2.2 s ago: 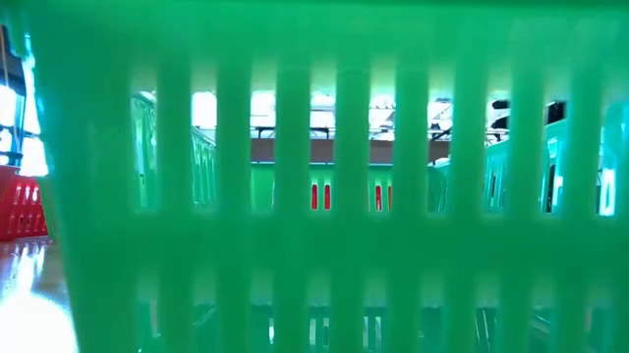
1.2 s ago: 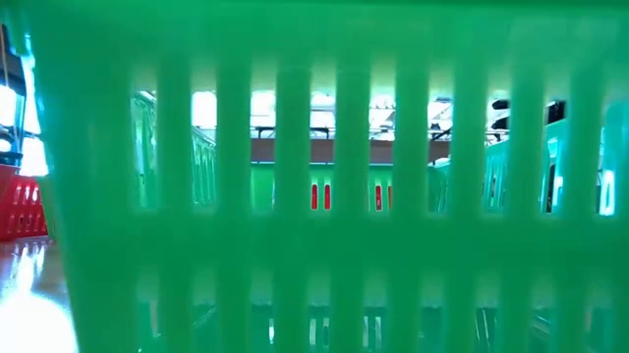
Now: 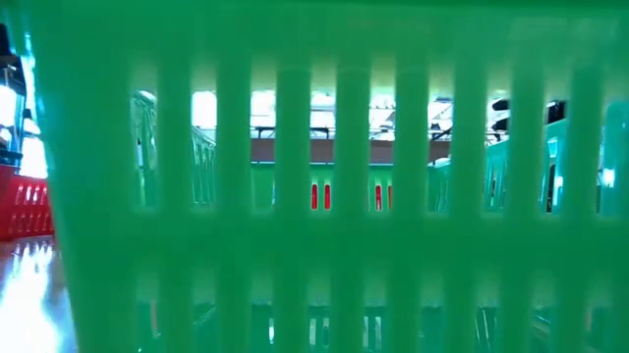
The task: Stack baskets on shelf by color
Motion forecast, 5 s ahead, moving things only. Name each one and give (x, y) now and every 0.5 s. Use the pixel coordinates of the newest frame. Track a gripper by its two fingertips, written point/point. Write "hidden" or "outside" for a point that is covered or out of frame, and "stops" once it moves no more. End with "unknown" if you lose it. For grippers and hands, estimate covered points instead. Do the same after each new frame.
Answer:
green plastic basket: hidden hidden (280, 83) hidden (272, 106) (263, 113) (261, 115) (261, 115) (261, 116) stops

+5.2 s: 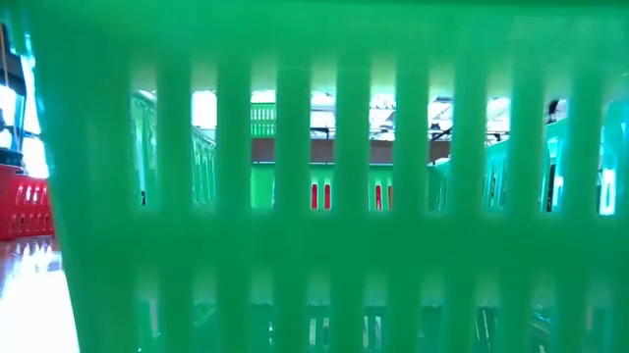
red plastic basket: (350, 200) (350, 200) (350, 200) (350, 200) (350, 200) (350, 200) (349, 193) (346, 155) (344, 126) hidden hidden
right gripper: outside outside outside outside outside (370, 178)/(409, 178) (379, 192)/(393, 192) outside outside outside outside

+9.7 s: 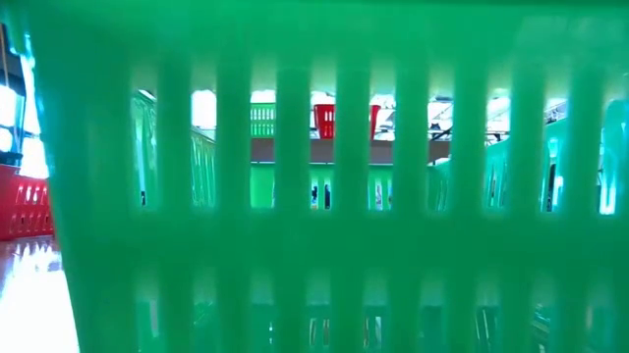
black plastic basket: hidden hidden hidden hidden hidden hidden (143, 172) (178, 125) (182, 109) (178, 106) (172, 106)

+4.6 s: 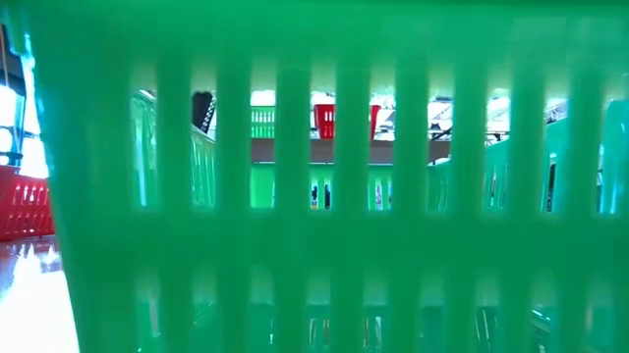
black plastic basket: (177, 106) (171, 106) (165, 106) (165, 106) (167, 107) (169, 108) (173, 108) (179, 108) (181, 107) (184, 106) (228, 108)

